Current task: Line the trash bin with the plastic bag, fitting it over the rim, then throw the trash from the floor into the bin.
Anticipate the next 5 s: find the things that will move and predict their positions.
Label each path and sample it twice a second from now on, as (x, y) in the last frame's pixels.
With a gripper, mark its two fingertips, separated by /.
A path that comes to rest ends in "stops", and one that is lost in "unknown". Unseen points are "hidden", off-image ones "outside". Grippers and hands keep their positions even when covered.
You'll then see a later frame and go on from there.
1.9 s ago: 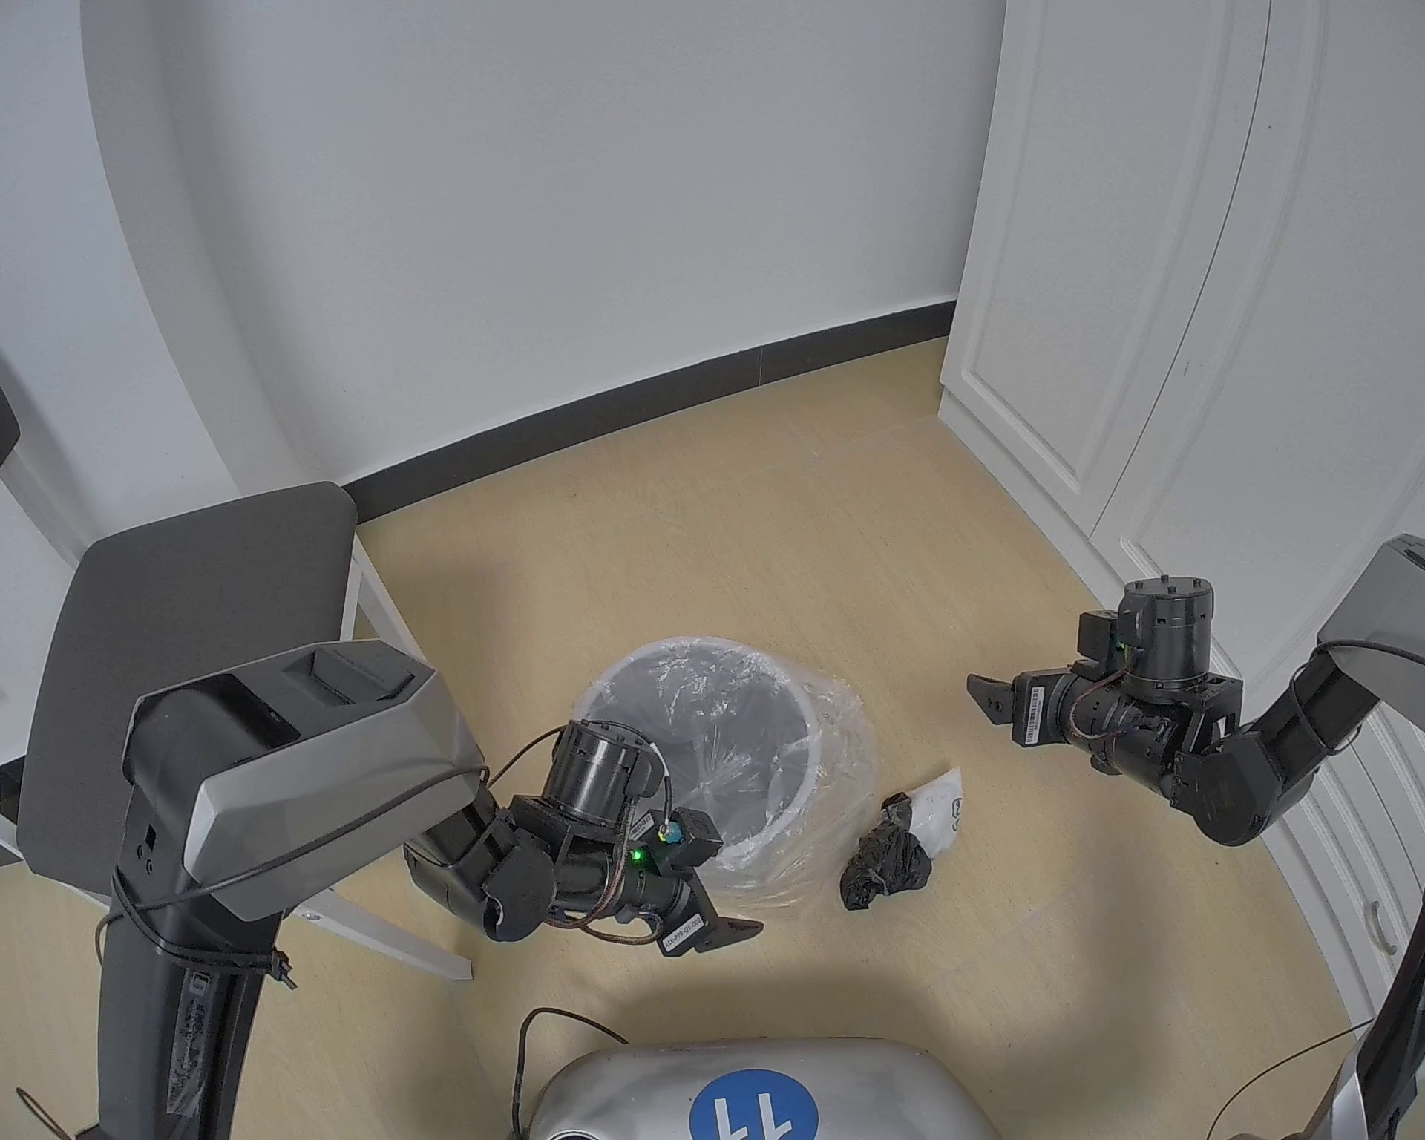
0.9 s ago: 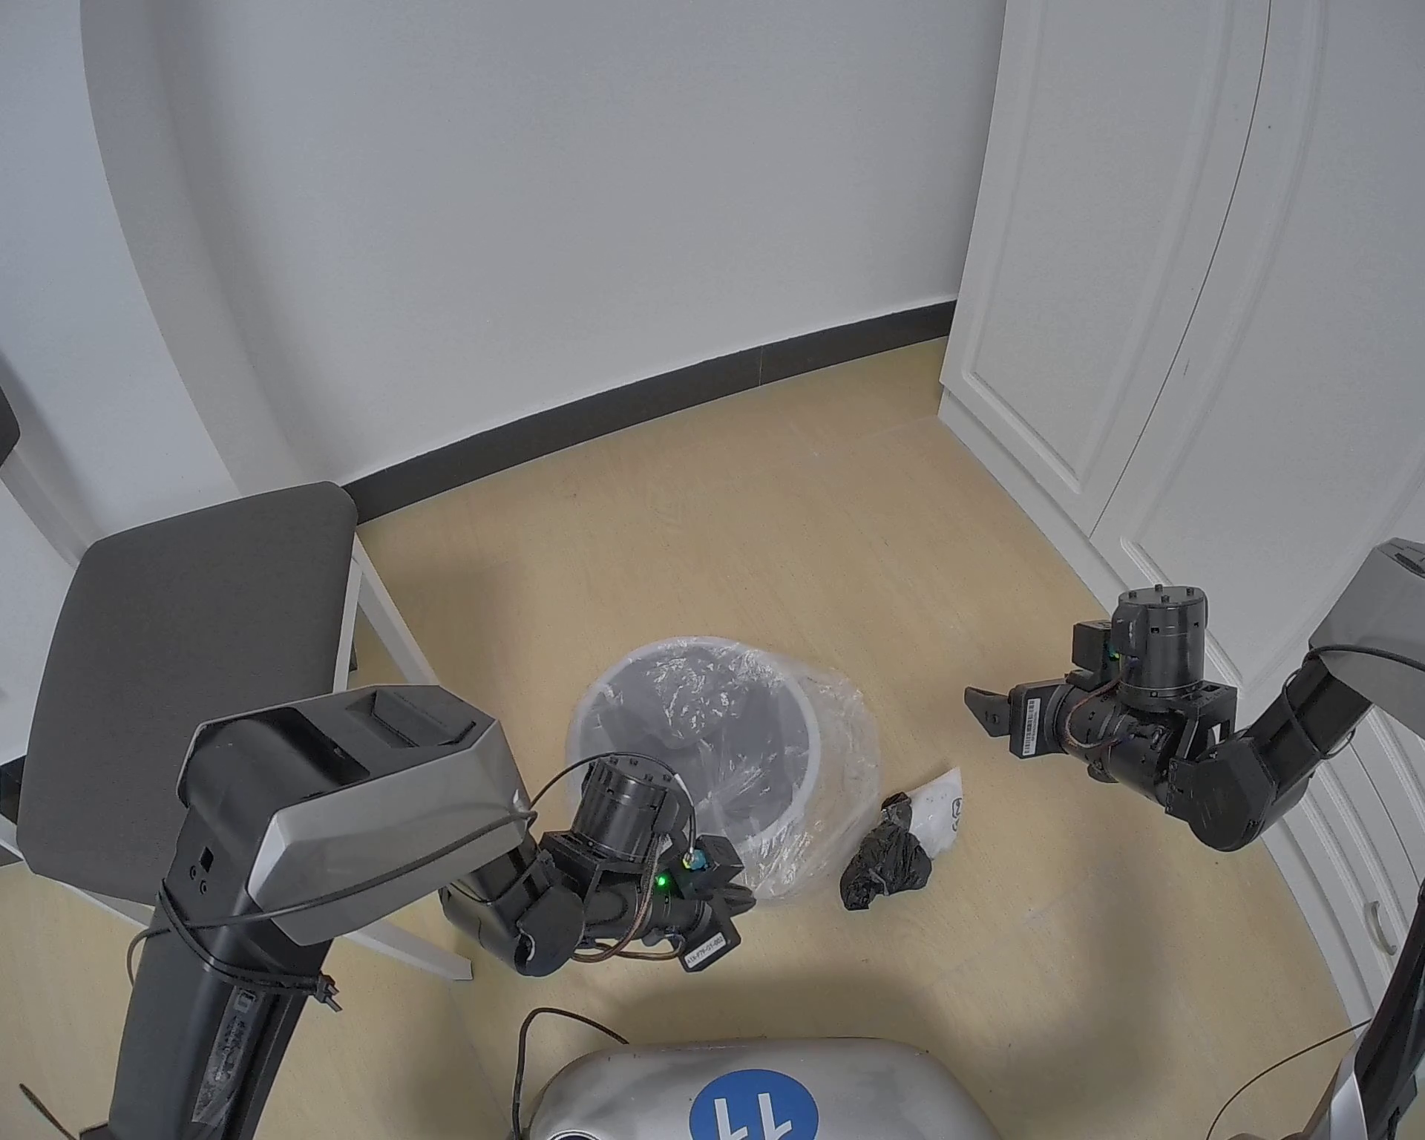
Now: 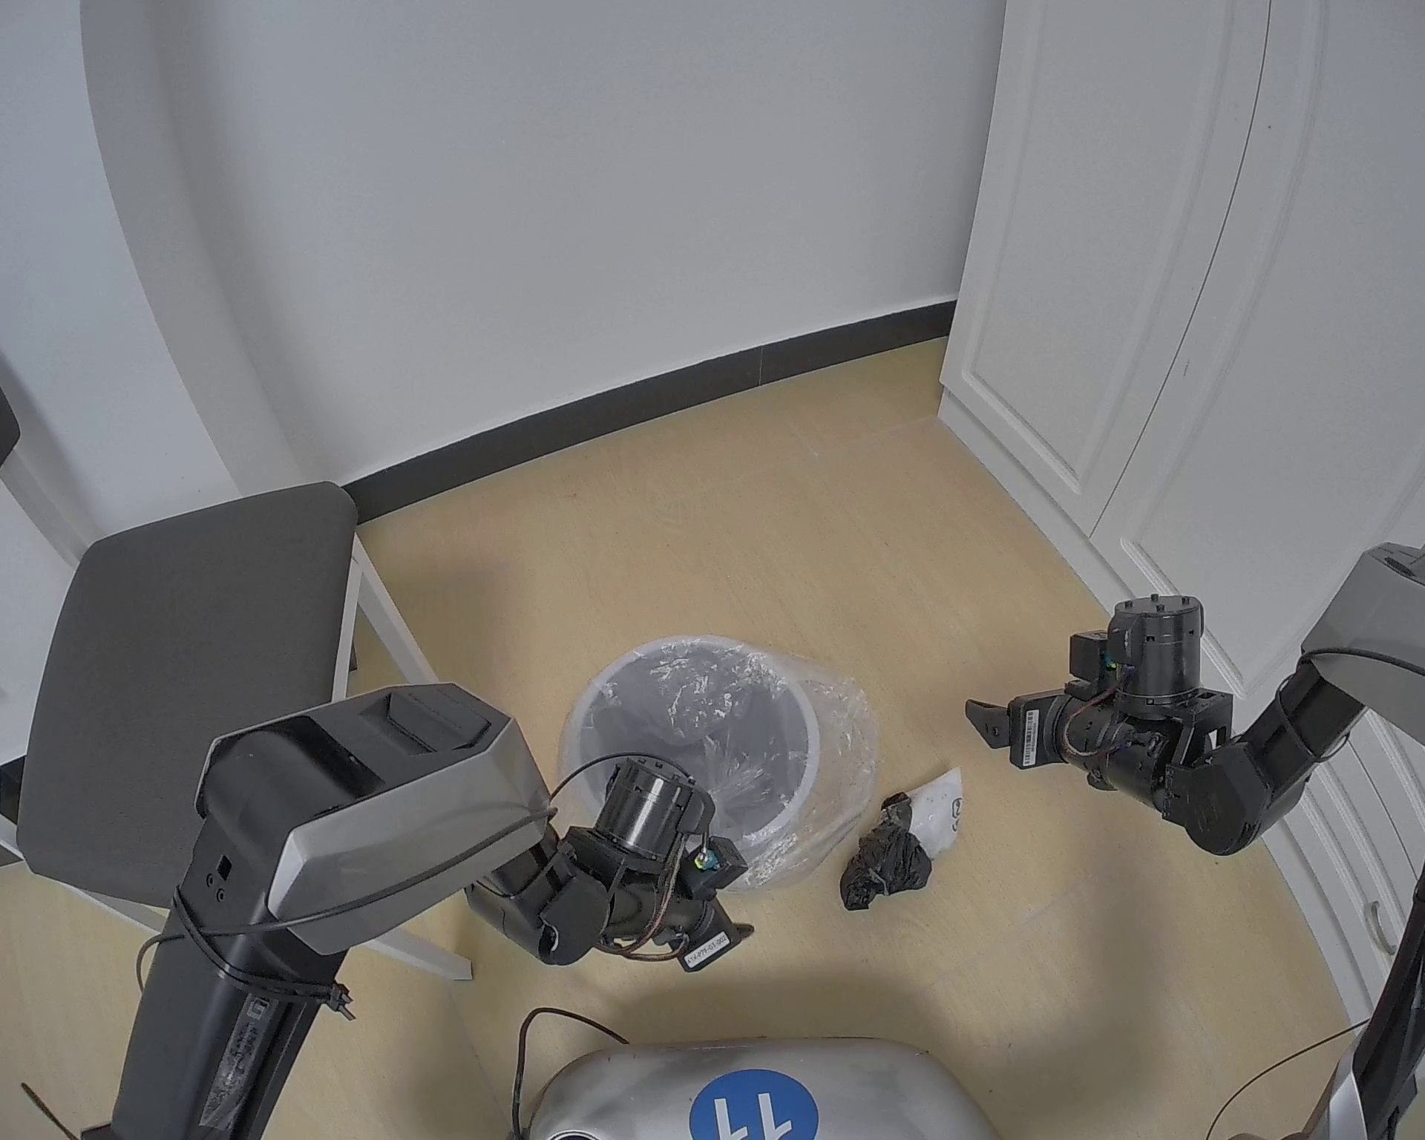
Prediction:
robot's left gripper: (714, 876)/(745, 925) (711, 866)/(778, 946) (707, 885)/(782, 975) (606, 744)/(720, 832) (460, 584)/(594, 636) (403, 543)/(533, 585) (393, 539)/(522, 578) (407, 553)/(535, 593) (418, 571)/(546, 611) stops
robot's right gripper: (973, 705)/(1066, 689) (972, 715)/(1065, 696) (943, 751)/(1034, 728) (887, 795)/(964, 733) (843, 816)/(906, 744) (822, 821)/(866, 762) (846, 762)/(849, 759) (840, 759)/(843, 756) (833, 764)/(836, 760) (832, 799)/(834, 796) (817, 809)/(858, 753)

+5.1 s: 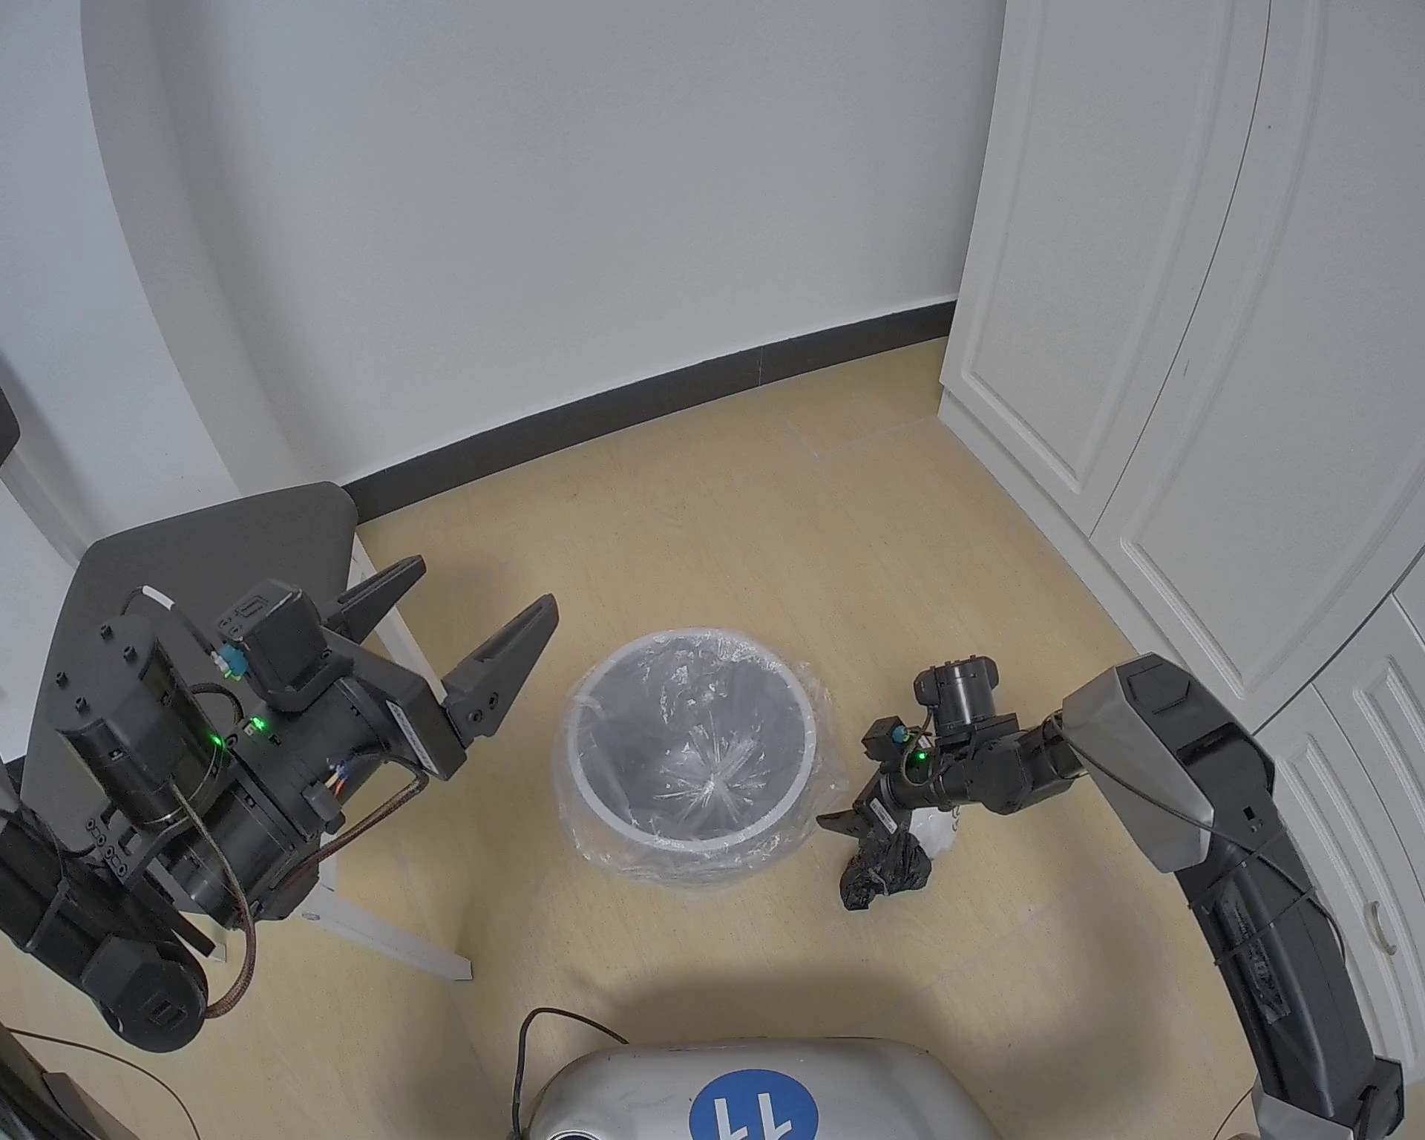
round grey trash bin: (692, 746) (692, 746) (692, 746) (692, 746) (692, 742) (691, 726) stops
robot's left gripper: (418, 566)/(544, 604) (393, 552)/(520, 590) (364, 538)/(493, 582) (376, 538)/(509, 592) (381, 573)/(513, 633) (366, 567)/(495, 621) (364, 571)/(492, 623) (366, 582)/(492, 632) (375, 595)/(498, 643) (397, 607)/(518, 655) (400, 610)/(520, 657)
robot's right gripper: (822, 818)/(868, 756) (886, 856)/(936, 785) (943, 721)/(1033, 679) (930, 658)/(1034, 657) (928, 660)/(1031, 659) (934, 679)/(1036, 676) (947, 735)/(1039, 737) (919, 769)/(999, 799) (908, 731)/(980, 774) (889, 775)/(961, 809) (862, 794)/(936, 821)

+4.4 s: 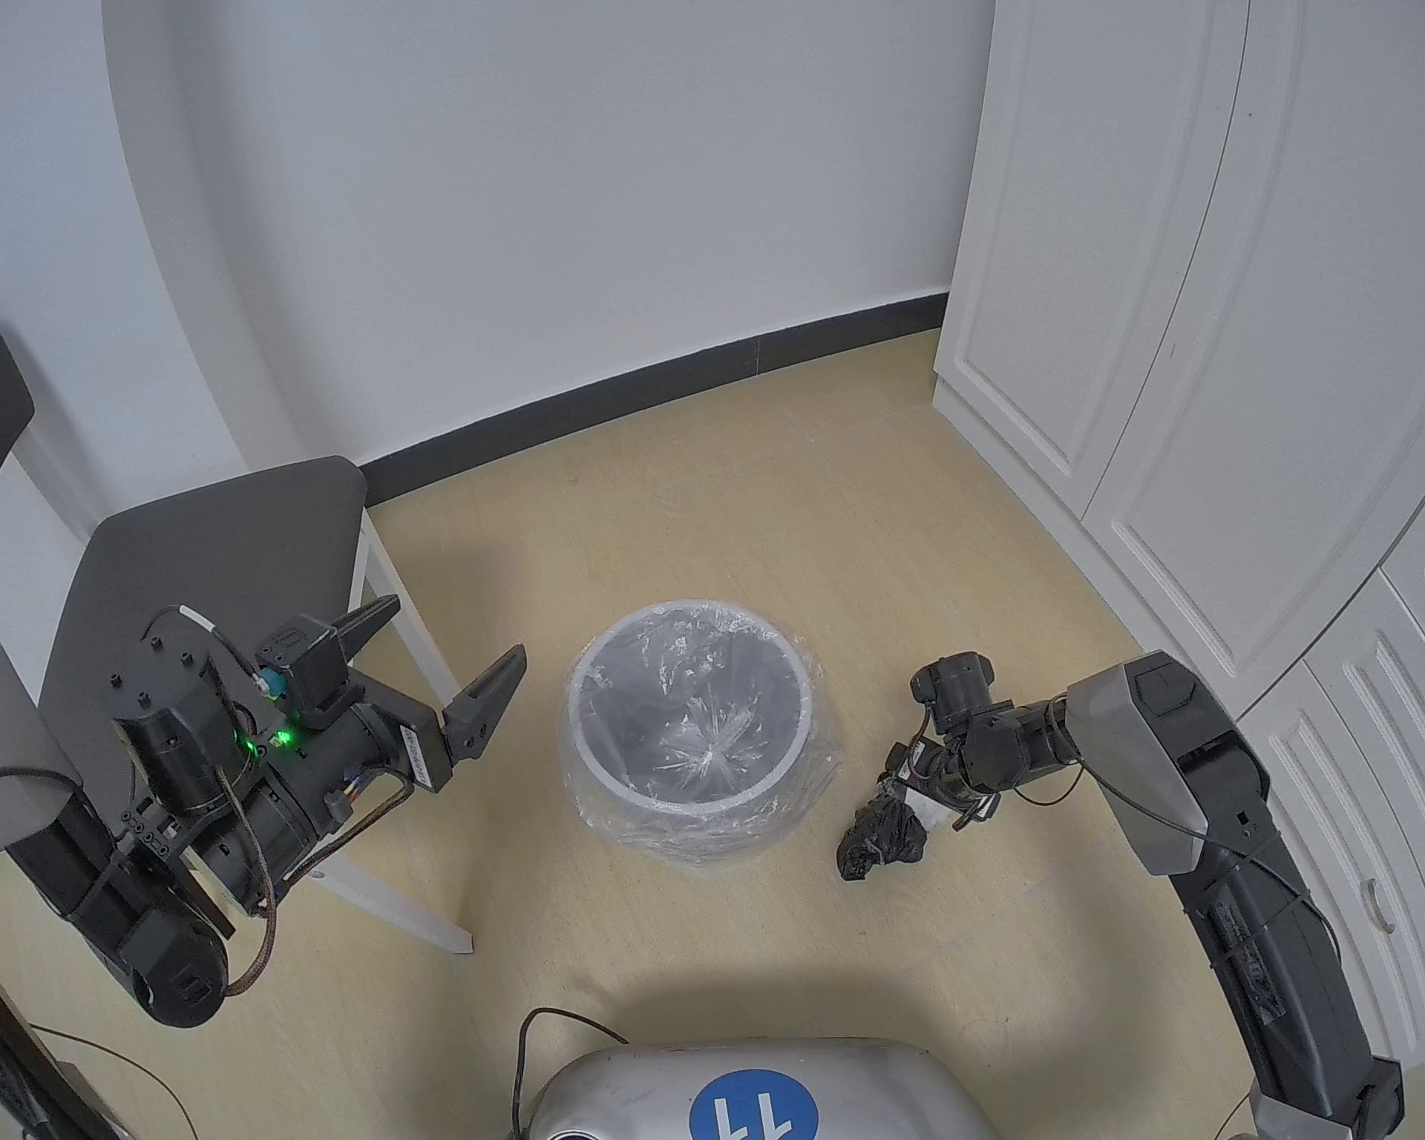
crumpled black and white wrapper: (897, 815) (897, 815) (896, 814) (894, 810) (893, 806) (903, 802) (907, 777) (910, 674) (913, 572) (788, 601) (663, 630)
robot's left gripper: (395, 605)/(515, 652) (399, 609)/(520, 657) (401, 612)/(521, 660) (401, 614)/(521, 661) (404, 623)/(524, 671) (406, 628)/(525, 677) (401, 623)/(520, 670) (399, 620)/(518, 667) (386, 605)/(506, 651) (345, 580)/(463, 625) (341, 586)/(458, 637)
robot's right gripper: (893, 767)/(964, 803) (869, 793)/(943, 821) (855, 800)/(929, 825) (894, 812)/(897, 813) (889, 806)/(893, 807) (908, 802)/(911, 803) (914, 782)/(918, 783) (973, 671)/(976, 673) (930, 539)/(934, 542) (775, 516)/(779, 520) (688, 587)/(692, 590)

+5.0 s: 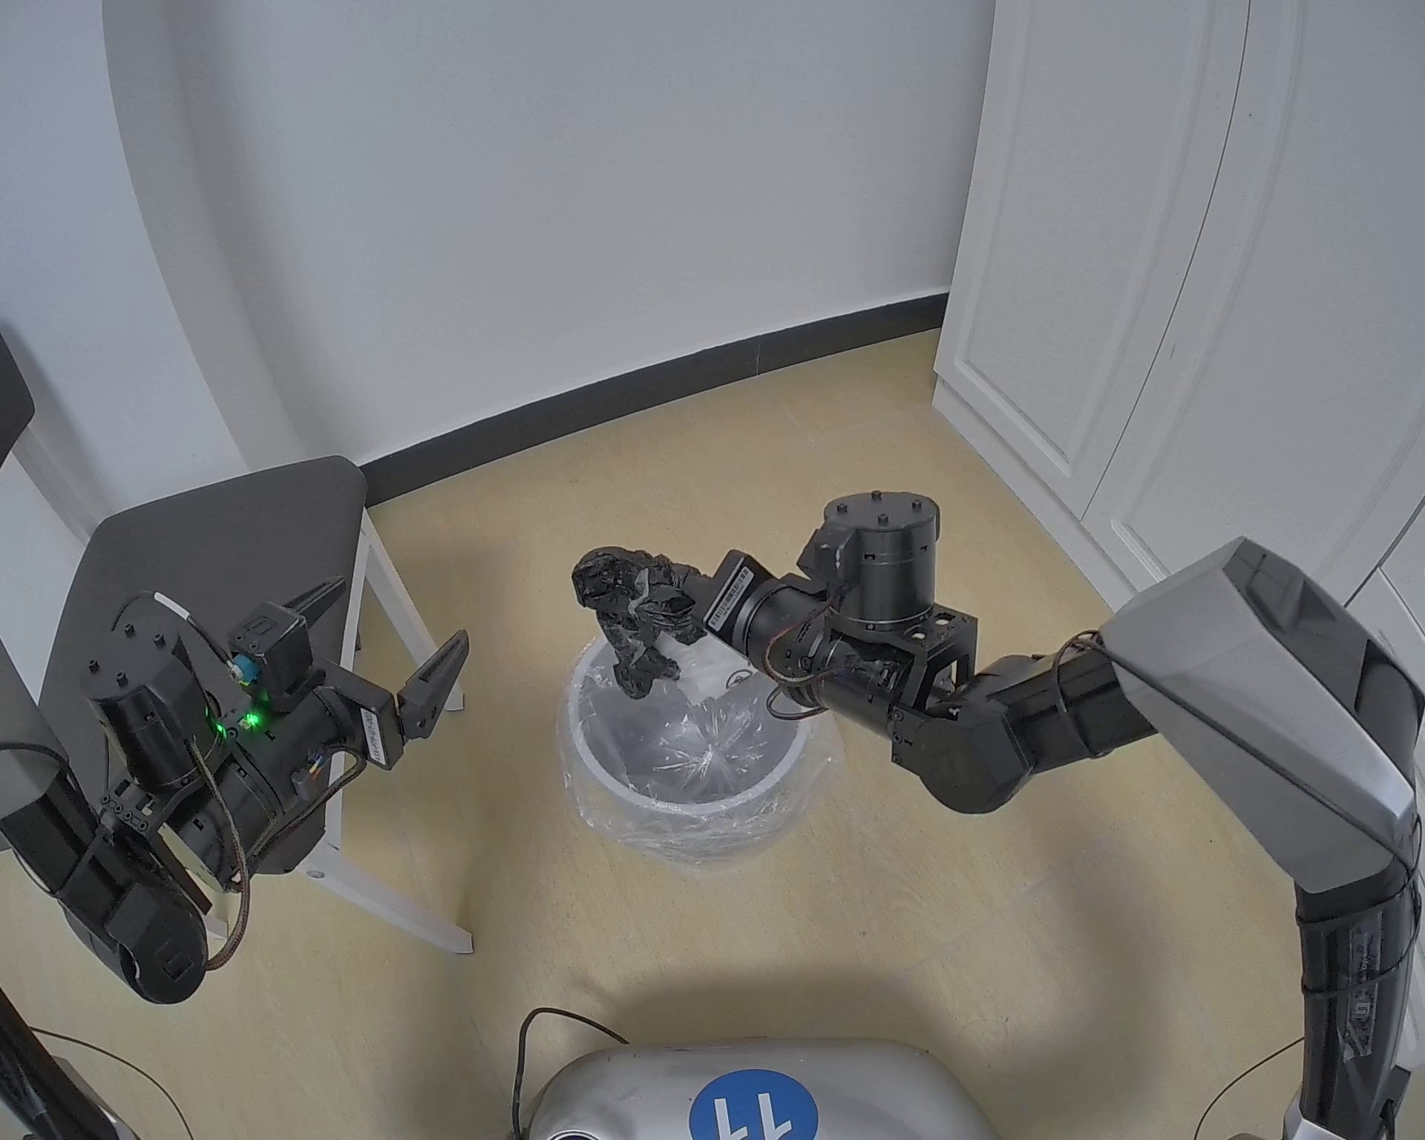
clear plastic bag: (699, 733) (699, 733) (699, 733) (699, 736) (698, 745) (697, 753) (696, 762) (695, 771) (695, 763) stops
round grey trash bin: (690, 717) (690, 717) (690, 717) (690, 721) (691, 731) (691, 741) (692, 751) (692, 762) (692, 753) stops
crumpled black and white wrapper: (663, 630) (666, 659) (669, 688) (671, 714) (673, 734) (675, 755) (677, 775) (679, 795) (681, 790) stops
robot's right gripper: (688, 587)/(692, 590) (666, 654)/(670, 656) (681, 677)/(684, 680) (688, 679)/(691, 682) (660, 652)/(716, 706) (636, 691)/(710, 713) (642, 688)/(713, 709) (637, 700)/(709, 719) (642, 683)/(715, 704) (644, 651)/(720, 664) (703, 694)/(790, 669)

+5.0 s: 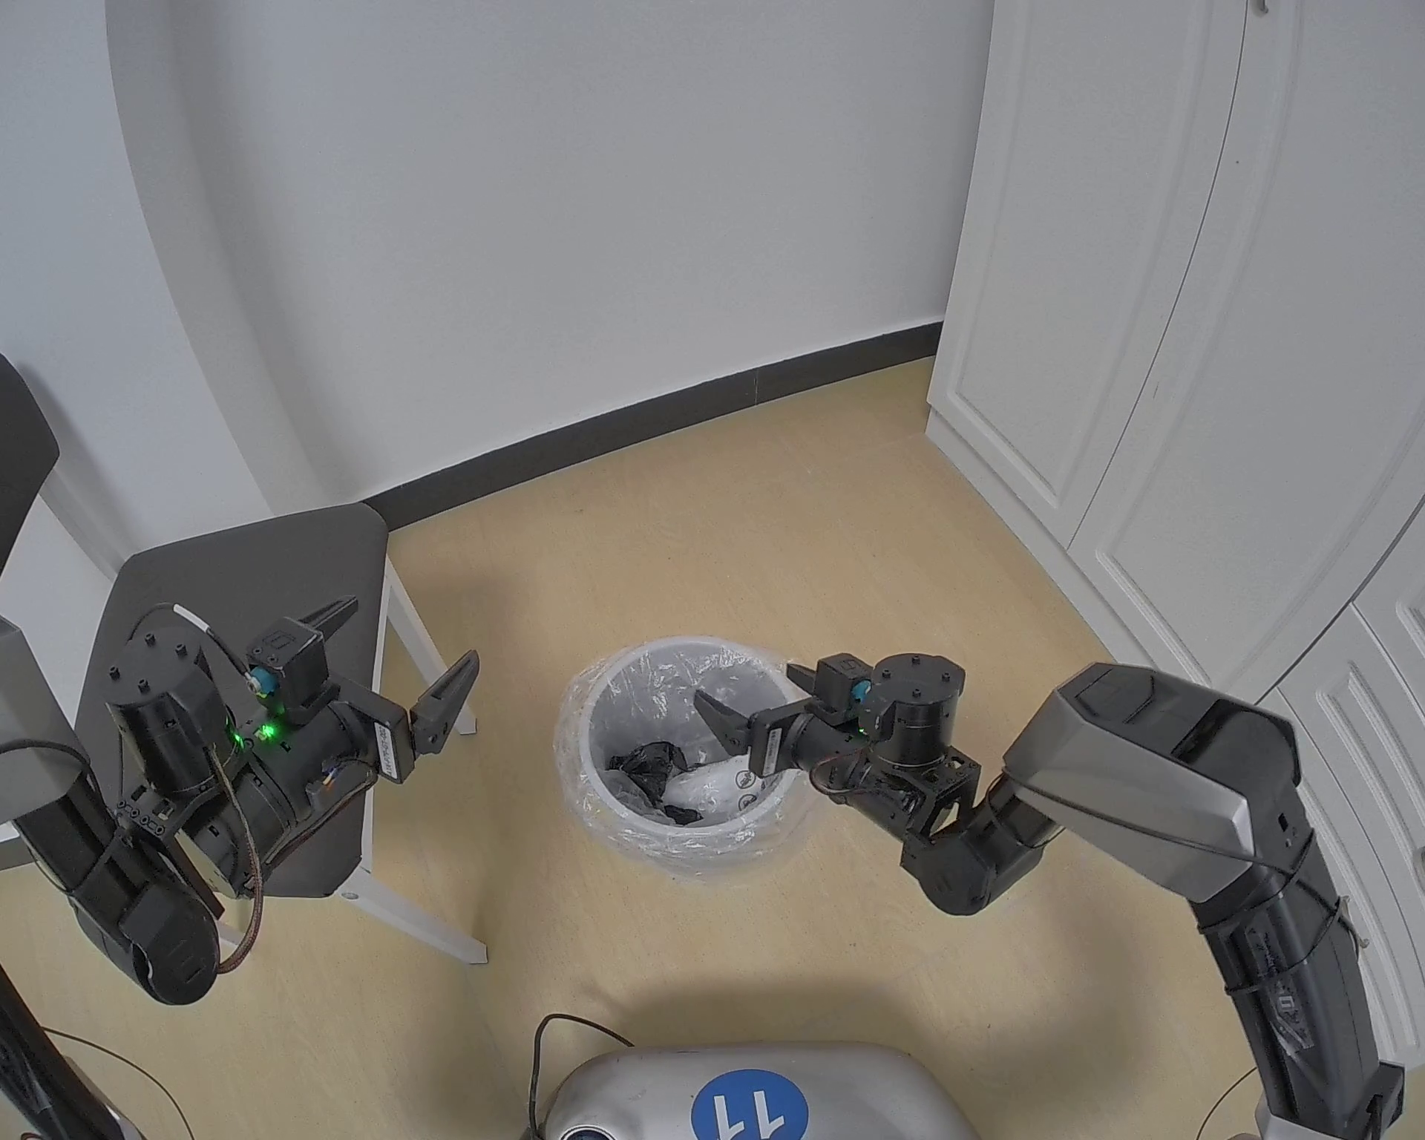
robot's left gripper: (353, 606)/(469, 657) (316, 573)/(429, 613) (184, 469)/(293, 480) (64, 476)/(161, 459) outside/(83, 517) outside outside outside/(22, 910) (37, 945)/(127, 977) (64, 956)/(165, 1009) (64, 956)/(165, 1008)
robot's right gripper: (703, 694)/(790, 669) (896, 695)/(991, 681) (1041, 546)/(1143, 560) (1228, 492)/(1317, 539) (1382, 528)/outside outside outside (1383, 912)/outside (1320, 979)/(1397, 926) (1327, 970)/(1403, 918) (1327, 970)/(1403, 919)

